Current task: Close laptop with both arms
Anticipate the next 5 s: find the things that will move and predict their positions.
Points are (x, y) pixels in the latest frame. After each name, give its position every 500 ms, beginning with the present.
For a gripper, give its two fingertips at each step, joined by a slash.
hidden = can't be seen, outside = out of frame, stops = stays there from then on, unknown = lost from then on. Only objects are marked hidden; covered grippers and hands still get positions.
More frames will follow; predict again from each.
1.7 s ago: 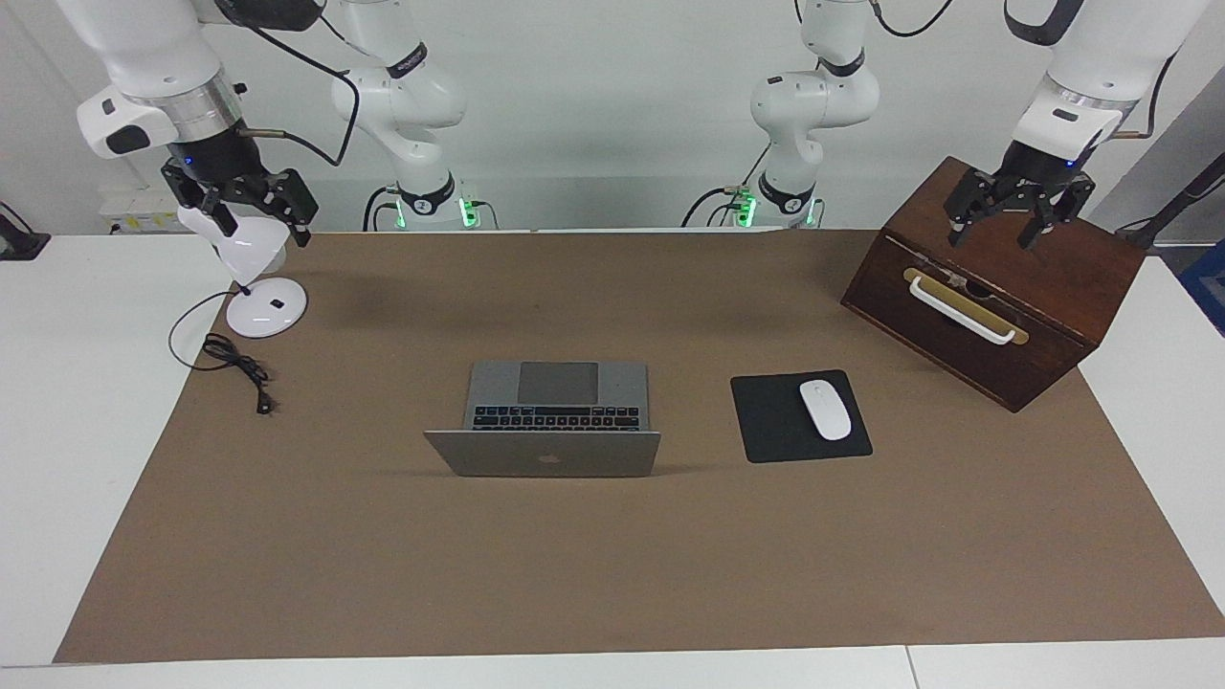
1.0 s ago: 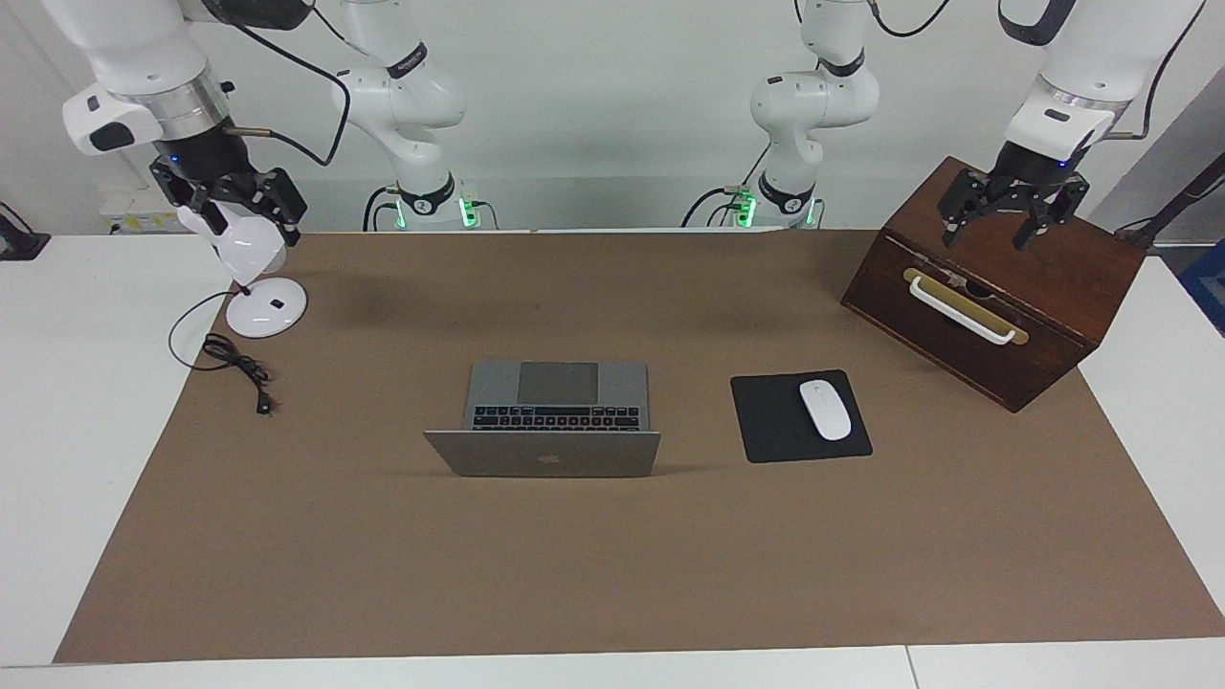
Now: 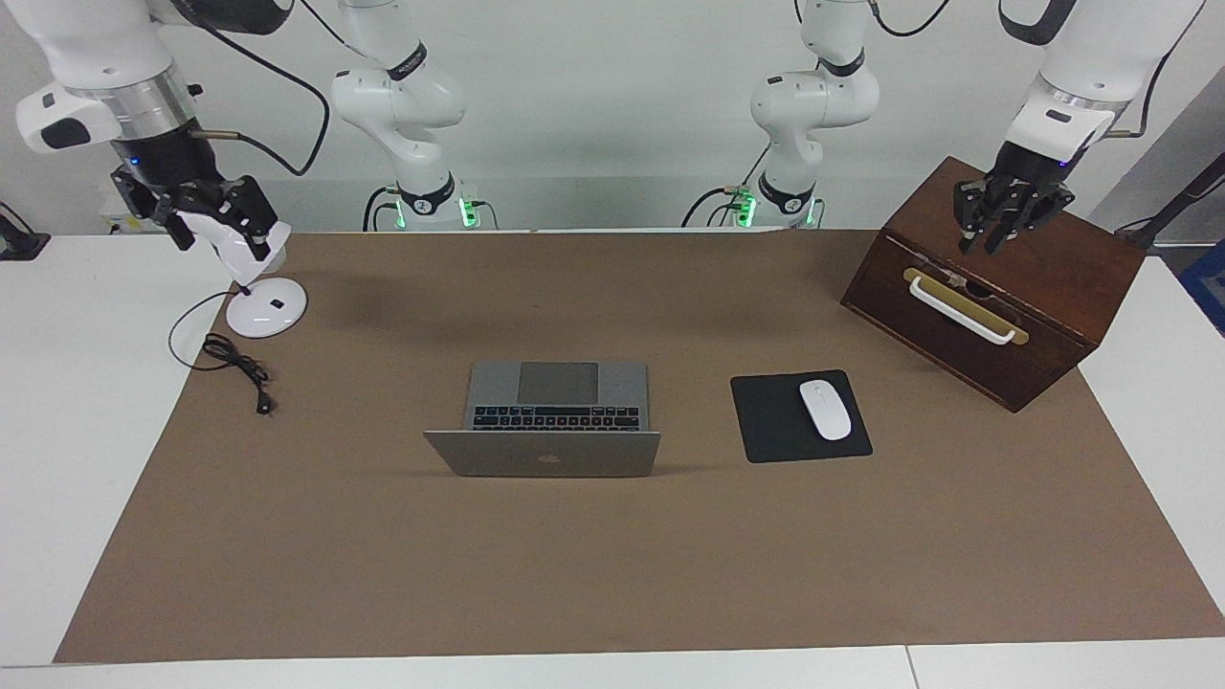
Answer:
robot's left gripper: (967, 248)/(992, 248) (985, 257)/(986, 257) (909, 290)/(910, 290) (806, 311)/(806, 311) (719, 334)/(720, 335) (669, 361)/(670, 361) (638, 371)/(638, 371) stops
robot's right gripper: (189, 247)/(260, 257) (172, 319)/(236, 327) (223, 421)/(234, 422) (307, 510)/(307, 510) (406, 535)/(406, 535) (484, 546)/(485, 546) (520, 533)/(521, 533) (535, 509)/(536, 509) (528, 485)/(528, 484) (500, 471)/(501, 471) (499, 459)/(500, 459)

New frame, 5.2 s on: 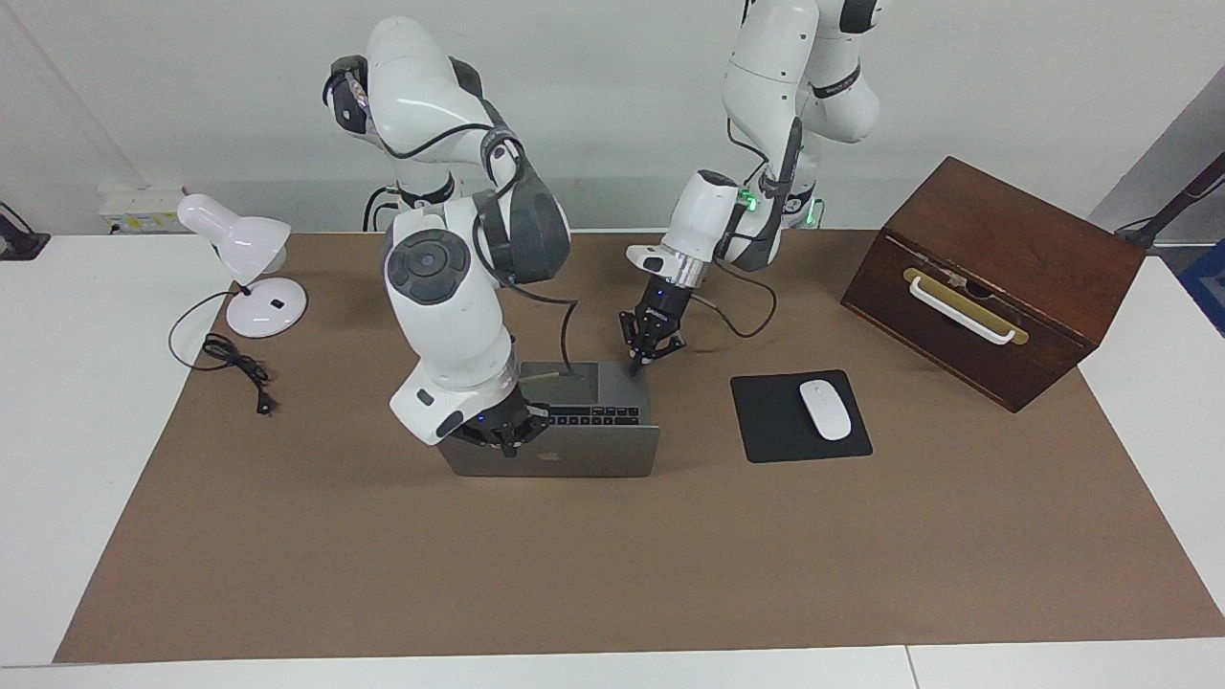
robot's right gripper: (510, 450)/(511, 450) (514, 425)/(515, 425) (503, 400)/(504, 400) (515, 394)/(516, 394) (526, 393)/(527, 393) (535, 393)/(535, 393) (538, 400)/(538, 400) (542, 404)/(543, 404) (545, 405)/(546, 405) (540, 396)/(540, 396) (515, 383)/(516, 383)

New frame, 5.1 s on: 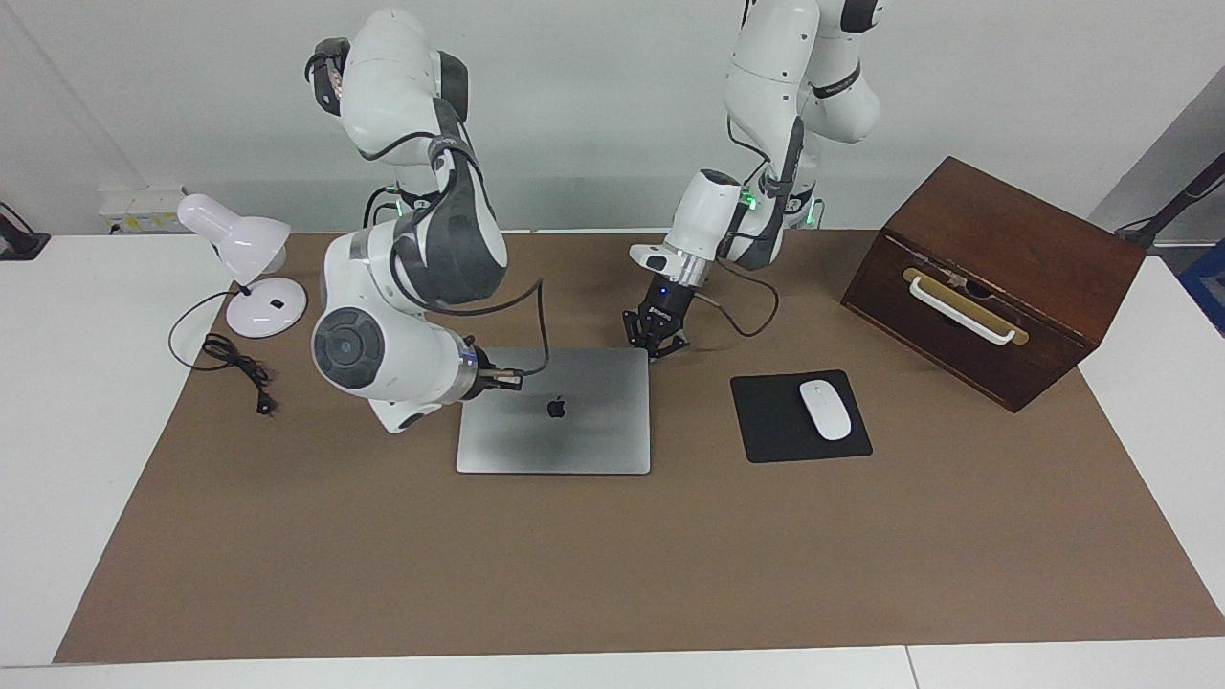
robot's left gripper: (637, 374)/(637, 374) (653, 369)/(653, 369) (697, 330)/(697, 330) (762, 301)/(762, 301) (840, 283)/(855, 287) (892, 265)/(955, 273) (947, 249)/(1015, 255) (960, 252)/(1027, 257) (976, 242)/(1046, 245) stops
robot's right gripper: (502, 381)/(502, 381) (444, 374)/(445, 374) (339, 365)/(340, 365) (206, 316)/(207, 316) (184, 259)/(234, 256) (237, 264)/(312, 263) (164, 241)/(237, 245) (232, 220)/(304, 224) (233, 235)/(304, 240) (231, 248)/(300, 255) (232, 255)/(301, 262)

